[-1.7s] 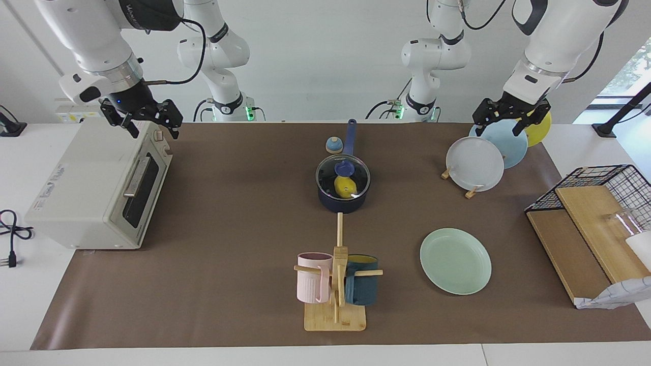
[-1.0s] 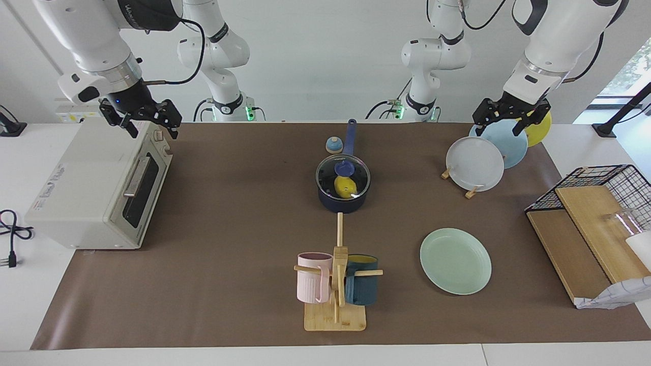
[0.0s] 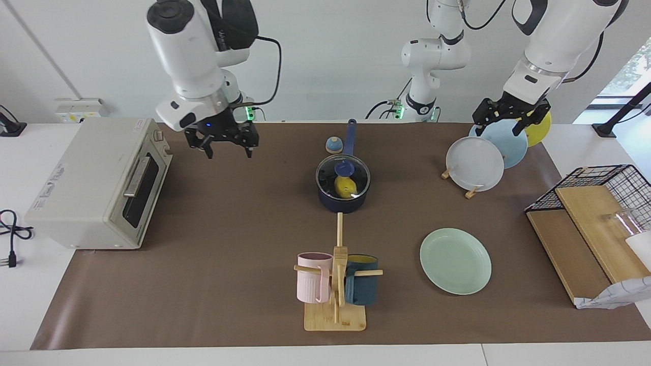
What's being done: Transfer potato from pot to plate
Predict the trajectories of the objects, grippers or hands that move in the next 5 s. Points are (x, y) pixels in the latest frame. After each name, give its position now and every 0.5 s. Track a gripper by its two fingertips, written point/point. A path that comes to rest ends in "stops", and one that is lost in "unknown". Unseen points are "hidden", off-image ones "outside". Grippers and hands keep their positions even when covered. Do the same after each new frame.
robot's right gripper: (212, 156)/(248, 155) (305, 169)/(338, 169) (330, 169)/(360, 168) (333, 174)/(361, 173) (331, 174)/(359, 173) (334, 171)/(362, 169) (333, 171)/(360, 170) (330, 171)/(357, 170) (331, 172)/(355, 171) (334, 172)/(353, 172) (326, 172)/(347, 171)

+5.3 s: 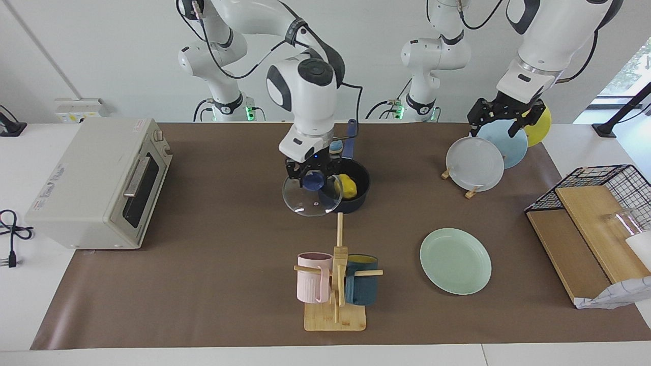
glass lid with blue knob: (312, 192) (235, 213) (210, 216) stops
yellow potato: (345, 186) (345, 186) (345, 186) (345, 186) (345, 186) (345, 186) (344, 186) (342, 187) (343, 185) (358, 175) (416, 191)
robot's left gripper: (470, 134)/(505, 134) (403, 130)/(436, 128) (348, 149)/(377, 146) (332, 174)/(359, 170) (331, 182)/(357, 177) (331, 186)/(356, 181) (328, 185)/(352, 182) (331, 186)/(347, 183) (332, 181)/(349, 179) (370, 170)/(390, 166) (449, 203)/(469, 202)
robot's right gripper: (288, 191)/(310, 189) (222, 209)/(244, 205) (197, 214)/(218, 210) (199, 209)/(220, 205) (190, 209)/(220, 203) (163, 191)/(197, 186) (154, 161)/(190, 158) (153, 148)/(189, 146) (145, 140)/(181, 142) (143, 137)/(179, 139) (139, 133)/(176, 135)

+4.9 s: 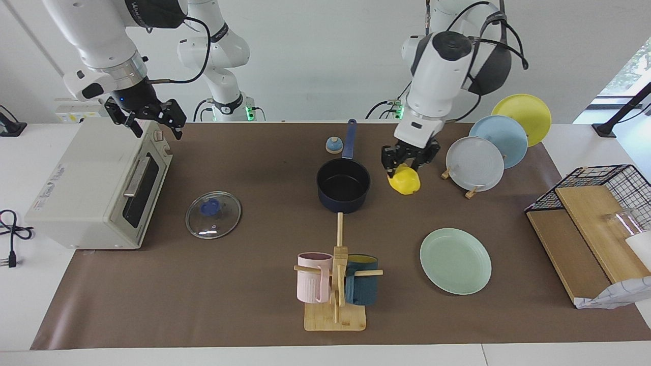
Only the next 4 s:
yellow potato: (404, 179) (468, 242) (458, 257) stops
robot's left gripper: (440, 195)/(460, 193) (456, 240)/(476, 241) (446, 250)/(465, 251) (446, 246)/(476, 248) (482, 190)/(516, 188) (495, 118)/(530, 116) (483, 136)/(517, 134) (487, 128)/(521, 127) (484, 127)/(518, 126)

